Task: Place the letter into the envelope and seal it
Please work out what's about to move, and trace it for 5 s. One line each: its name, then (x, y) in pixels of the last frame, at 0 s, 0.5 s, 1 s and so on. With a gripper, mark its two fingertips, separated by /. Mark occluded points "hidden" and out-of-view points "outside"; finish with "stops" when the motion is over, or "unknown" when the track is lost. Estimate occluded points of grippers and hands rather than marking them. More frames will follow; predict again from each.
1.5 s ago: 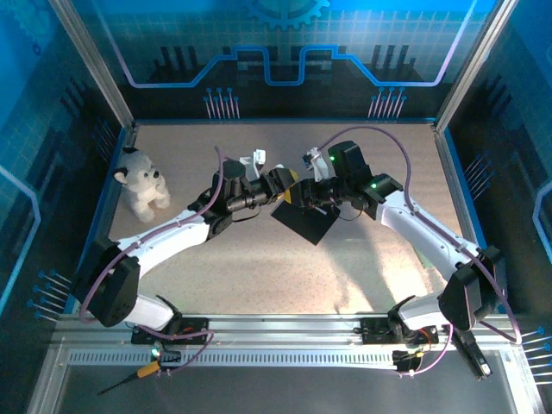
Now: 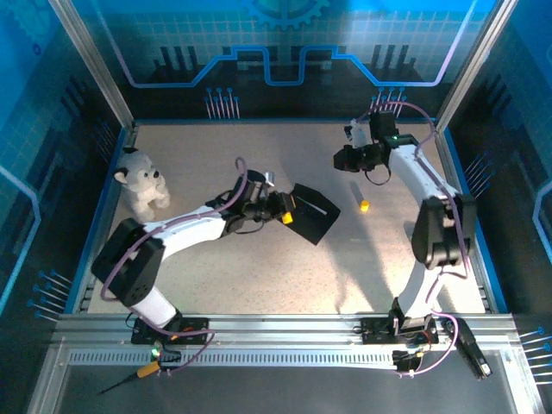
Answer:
black envelope: (308, 214) (308, 214) (308, 214) (307, 216) (307, 217) (307, 218) (307, 218) (307, 219) (308, 223) (308, 226) (309, 229)
yellow glue stick: (284, 208) (287, 216) (290, 223) (287, 222) (285, 221) (283, 222) (283, 222) (282, 222) (283, 220) (285, 218) (286, 216)
robot's left gripper: (287, 207)/(292, 204) (290, 224)/(296, 221) (291, 224)/(296, 222) (287, 221)/(293, 220) (287, 222)/(294, 220) (286, 222)/(292, 222) (285, 223)/(291, 224) (284, 223)/(291, 223) (274, 215)/(280, 215) (274, 215)/(280, 215) (290, 219)/(296, 218)
robot's right gripper: (333, 165)/(333, 165) (329, 175)/(329, 175) (325, 193)/(325, 194) (313, 205)/(314, 205) (309, 222)/(310, 222) (312, 216)/(312, 216) (314, 201)/(314, 201) (311, 215)/(311, 215) (315, 226)/(315, 226) (310, 213)/(310, 213) (310, 217)/(310, 217)

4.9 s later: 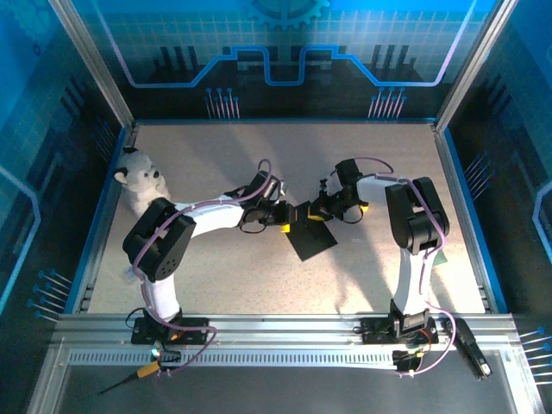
yellow glue stick: (285, 216) (290, 214) (294, 211) (298, 209) (294, 188) (282, 165) (283, 159) (283, 154) (281, 154) (277, 155) (273, 157)
robot's left gripper: (287, 218)/(293, 217) (294, 219)/(300, 219) (297, 215)/(303, 216) (299, 211)/(304, 212) (297, 190)/(303, 192) (290, 164)/(294, 165) (292, 156)/(295, 154) (292, 153)/(294, 151) (291, 152)/(293, 151) (281, 154)/(286, 151) (271, 159)/(277, 155)
robot's right gripper: (309, 216)/(309, 216) (316, 213)/(317, 214) (328, 236)/(329, 237) (326, 237)/(326, 237) (326, 229)/(327, 230) (314, 178)/(320, 180) (290, 177)/(292, 177) (284, 176)/(285, 176) (283, 175)/(283, 175) (273, 176)/(276, 175) (267, 178)/(273, 176)

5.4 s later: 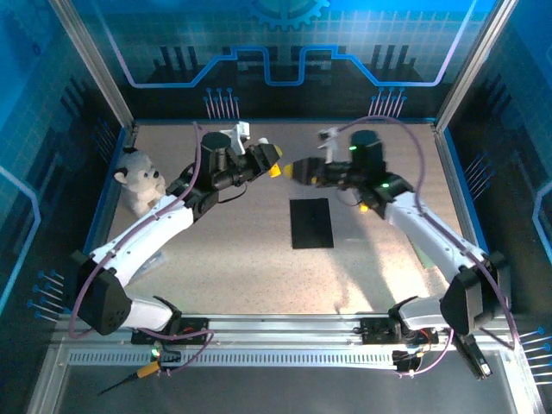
yellow glue stick: (269, 158) (268, 151) (269, 148) (268, 148) (266, 149) (264, 156) (264, 161) (271, 161) (275, 178) (277, 206) (279, 218)
robot's left gripper: (275, 155)/(280, 151) (277, 145)/(280, 143) (279, 145)/(281, 142) (280, 145)/(282, 143) (274, 144)/(278, 141) (271, 157)/(277, 153) (272, 160)/(278, 156) (278, 158)/(283, 154) (282, 170)/(286, 173) (281, 209)/(285, 215) (281, 221)/(284, 228)
robot's right gripper: (286, 170)/(295, 170) (292, 171)/(293, 175) (275, 166)/(274, 169) (271, 168)/(271, 169) (265, 165)/(267, 166) (267, 175)/(272, 173) (264, 179)/(276, 174) (318, 158)/(334, 157) (348, 177)/(366, 180) (356, 194)/(375, 196) (355, 202)/(374, 204)

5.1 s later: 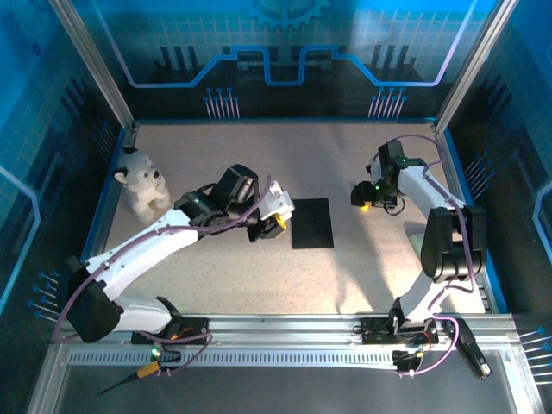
yellow glue stick: (279, 220) (280, 221) (280, 222) (281, 223) (282, 224) (284, 227) (287, 229) stops
yellow glue cap: (364, 205) (364, 205) (364, 205) (364, 204) (365, 201) (344, 204) (318, 207) (313, 211) (307, 214) (304, 217) (301, 220)
robot's left gripper: (282, 220)/(284, 227) (282, 224)/(285, 231) (283, 225)/(285, 232) (283, 225)/(285, 232) (284, 228)/(287, 235) (288, 230)/(290, 236) (293, 231)/(294, 237) stops
robot's right gripper: (355, 203)/(374, 206) (357, 205)/(374, 207) (359, 202)/(373, 203) (362, 204)/(371, 204) (363, 202)/(368, 202) (346, 189)/(350, 190) (320, 204)/(322, 206) (310, 212)/(312, 214) (307, 214)/(309, 216) (305, 215)/(307, 217) (304, 218)/(306, 220)

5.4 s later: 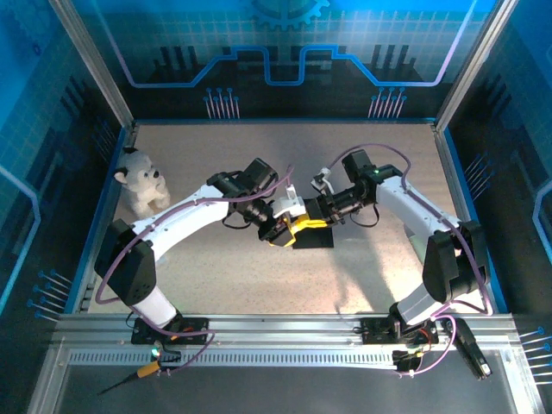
yellow glue stick: (284, 233) (283, 234) (280, 236) (275, 232) (265, 228) (253, 232) (255, 234) stops
yellow glue cap: (298, 222) (295, 224) (292, 226) (284, 221) (278, 215) hidden hidden (258, 223) stops
robot's left gripper: (292, 236)/(293, 241) (292, 235)/(294, 241) (286, 240)/(289, 245) (284, 228)/(288, 232) (261, 230)/(268, 231) (250, 232)/(257, 232) (243, 229)/(263, 228) (236, 208)/(266, 208) (193, 182)/(224, 183) (179, 193)/(207, 192) (182, 194)/(210, 194)
robot's right gripper: (301, 221)/(303, 223) (297, 223)/(299, 225) (290, 227)/(291, 229) (290, 221)/(296, 226) (315, 198)/(322, 205) (325, 198)/(332, 205) (328, 199)/(335, 205) (332, 193)/(351, 202) (360, 187)/(388, 186) (361, 193)/(389, 191) (360, 197)/(388, 194)

